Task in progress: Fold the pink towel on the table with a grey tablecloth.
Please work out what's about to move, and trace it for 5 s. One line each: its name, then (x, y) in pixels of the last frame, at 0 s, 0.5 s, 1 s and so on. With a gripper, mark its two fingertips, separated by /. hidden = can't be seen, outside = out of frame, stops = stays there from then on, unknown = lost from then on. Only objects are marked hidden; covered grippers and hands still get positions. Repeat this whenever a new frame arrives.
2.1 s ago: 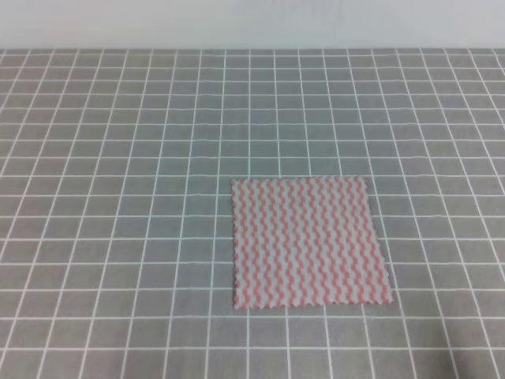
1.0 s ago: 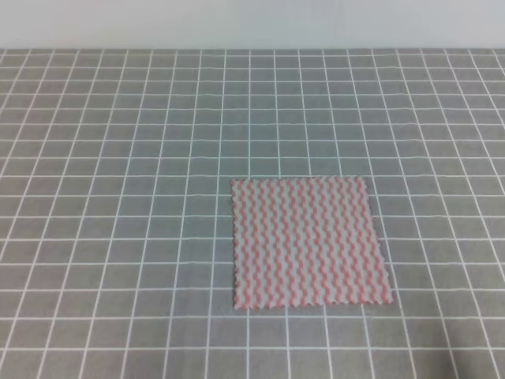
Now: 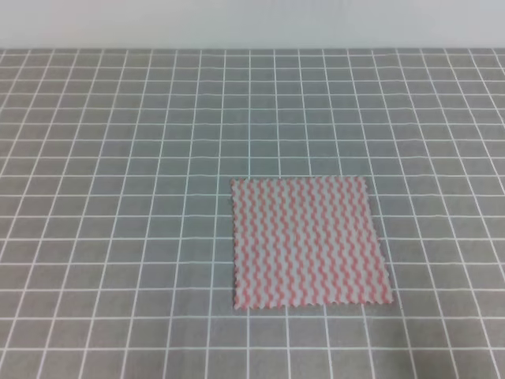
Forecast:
left gripper: outside outside outside outside outside (74, 249)/(75, 217) (186, 249)/(184, 222) (227, 259)/(222, 235) stops
right gripper: outside outside outside outside outside (436, 271)/(431, 255) (395, 289)/(389, 275) (377, 286)/(365, 270) (375, 293)/(357, 274) stops

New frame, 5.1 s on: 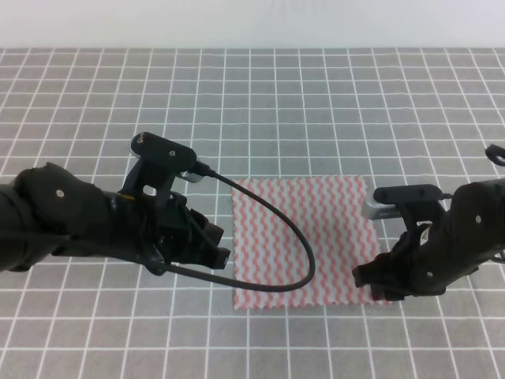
pink zigzag towel: (306, 242) (306, 242) (305, 242) (299, 238) (295, 235) (293, 232) (290, 229) stops
left gripper: (227, 259)/(222, 234) (224, 263)/(220, 236) (221, 268)/(217, 238) (216, 303)/(232, 269) (225, 334)/(253, 299) (239, 348)/(265, 313) (238, 349)/(263, 314) (242, 347)/(263, 312) (254, 350)/(273, 313) (263, 347)/(279, 308) (261, 343)/(269, 294)
right gripper: (374, 297)/(356, 277) (374, 292)/(353, 273) (375, 287)/(349, 268) (367, 260)/(342, 241) (364, 238)/(339, 220) (364, 226)/(339, 209) (360, 213)/(336, 197) (359, 210)/(335, 194) (357, 208)/(334, 192) (357, 208)/(334, 192) (362, 211)/(338, 196)

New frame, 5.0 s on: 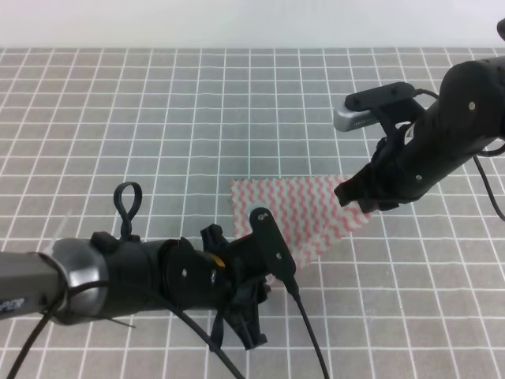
pink zigzag towel: (291, 226) (301, 220) (305, 220) (305, 217) (305, 215) (306, 213) (306, 211) (306, 208) stops
left gripper: (261, 343)/(269, 294) (257, 315)/(263, 267) (273, 291)/(276, 239) (271, 283)/(274, 233) (270, 276)/(272, 227) (273, 266)/(274, 218) (273, 254)/(273, 208) (269, 241)/(268, 197) (262, 237)/(262, 194) (258, 237)/(259, 194) (257, 233)/(259, 191)
right gripper: (362, 211)/(338, 196) (374, 224)/(347, 209) (382, 238)/(352, 222) (379, 229)/(350, 215) (376, 220)/(348, 208) (374, 220)/(347, 208) (371, 216)/(344, 205) (369, 205)/(342, 195) (369, 198)/(344, 188) (367, 196)/(341, 187) (365, 198)/(339, 189)

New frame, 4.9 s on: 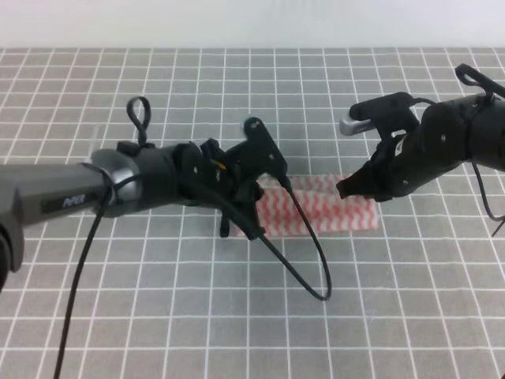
left gripper: (259, 235)/(261, 192) (249, 229)/(251, 189) (252, 231)/(254, 192) (254, 231)/(256, 192) (253, 230)/(256, 190) (252, 220)/(256, 187) (240, 189)/(244, 161) (248, 205)/(250, 180) (257, 221)/(256, 198) (260, 229)/(259, 207) (260, 229)/(259, 207)
right gripper: (365, 198)/(339, 189) (364, 200)/(338, 191) (372, 198)/(347, 187) (373, 195)/(349, 183) (370, 193)/(348, 182) (366, 179)/(346, 167) (368, 178)/(346, 163) (361, 191)/(342, 171) (355, 203)/(337, 180) stops

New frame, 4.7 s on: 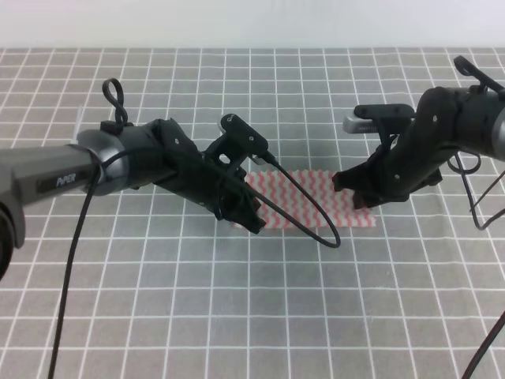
pink zigzag towel: (303, 199) (303, 199) (303, 199) (303, 199) (302, 198) (286, 200) (275, 203) (267, 205) stops
left gripper: (260, 229)/(259, 207) (260, 229)/(259, 207) (260, 229)/(259, 207) (260, 229)/(259, 207) (260, 229)/(259, 207) (255, 207)/(256, 181) (230, 180)/(231, 153) (205, 158)/(207, 132) stops
right gripper: (356, 206)/(335, 182) (356, 204)/(338, 179) (356, 205)/(338, 180) (358, 208)/(336, 183) (360, 194)/(335, 172) (320, 179)/(310, 153) (286, 184)/(280, 158) (260, 192)/(254, 168) (250, 196)/(244, 172) (246, 199)/(240, 176) (241, 201)/(236, 177)

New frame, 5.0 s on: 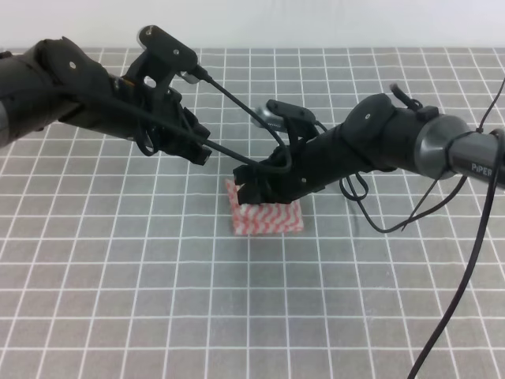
left gripper: (206, 159)/(208, 133) (206, 159)/(208, 133) (207, 165)/(209, 140) (207, 165)/(209, 140) (225, 194)/(228, 175) (243, 224)/(247, 211) (249, 235)/(254, 225) (246, 230)/(255, 218) (228, 204)/(236, 182) (200, 166)/(203, 130) (171, 129)/(170, 77)
right gripper: (241, 201)/(236, 177) (232, 203)/(234, 176) (251, 212)/(246, 186) (252, 197)/(246, 174) (266, 207)/(258, 184) (279, 216)/(270, 194) (291, 213)/(278, 193) (291, 191)/(277, 175) (302, 149)/(291, 133) (325, 97)/(317, 80) (347, 46)/(344, 28)

